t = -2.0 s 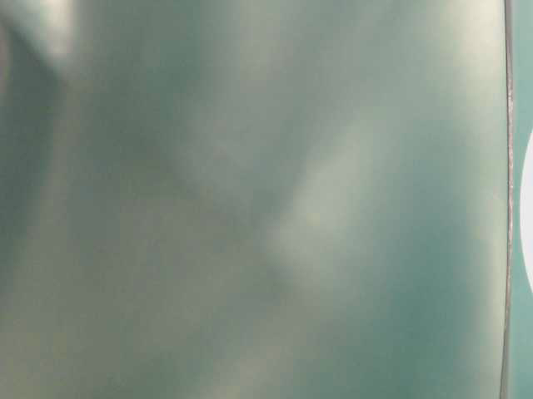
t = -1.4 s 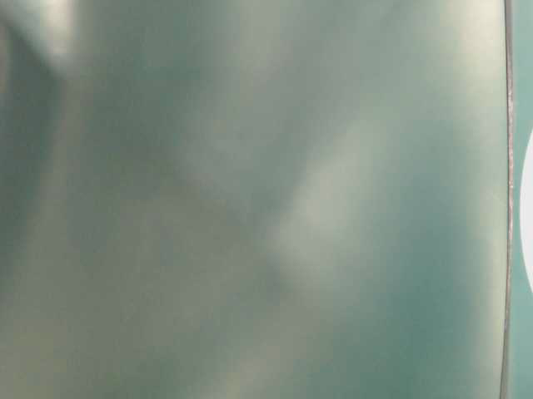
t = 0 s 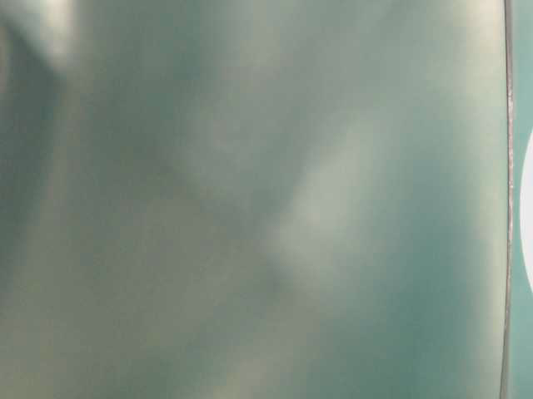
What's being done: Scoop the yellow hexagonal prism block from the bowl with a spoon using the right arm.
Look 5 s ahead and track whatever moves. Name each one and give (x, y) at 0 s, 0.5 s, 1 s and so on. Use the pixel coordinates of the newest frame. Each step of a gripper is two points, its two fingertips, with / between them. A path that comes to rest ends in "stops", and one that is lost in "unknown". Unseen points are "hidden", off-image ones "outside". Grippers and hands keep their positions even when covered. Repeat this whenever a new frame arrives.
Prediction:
robot's right gripper: outside outside outside outside outside outside outside outside (418, 45)/(426, 54) (453, 98)/(457, 98) (501, 102)/(497, 100)

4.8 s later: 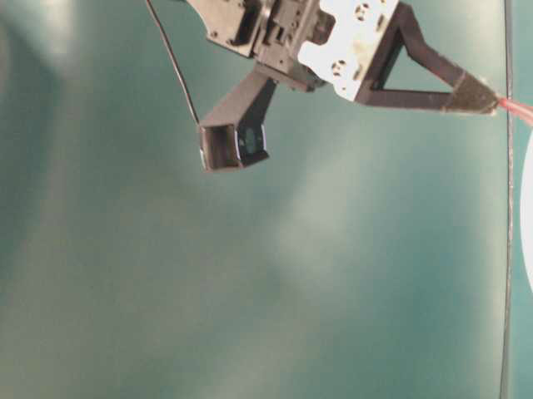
red plastic spoon: (524, 112) hidden hidden hidden hidden hidden (527, 206) (526, 222) (491, 226) (408, 215) (360, 203)
yellow hexagonal block: hidden hidden hidden hidden hidden hidden hidden hidden hidden (364, 238) (353, 230)
robot's right gripper: (485, 104)/(484, 102) (525, 106)/(517, 103) outside outside (520, 208)/(512, 196) (511, 212)/(505, 199) (494, 206)/(489, 193) (484, 217)/(481, 203) (473, 212)/(471, 199) (370, 177)/(379, 169) (304, 134)/(320, 131)

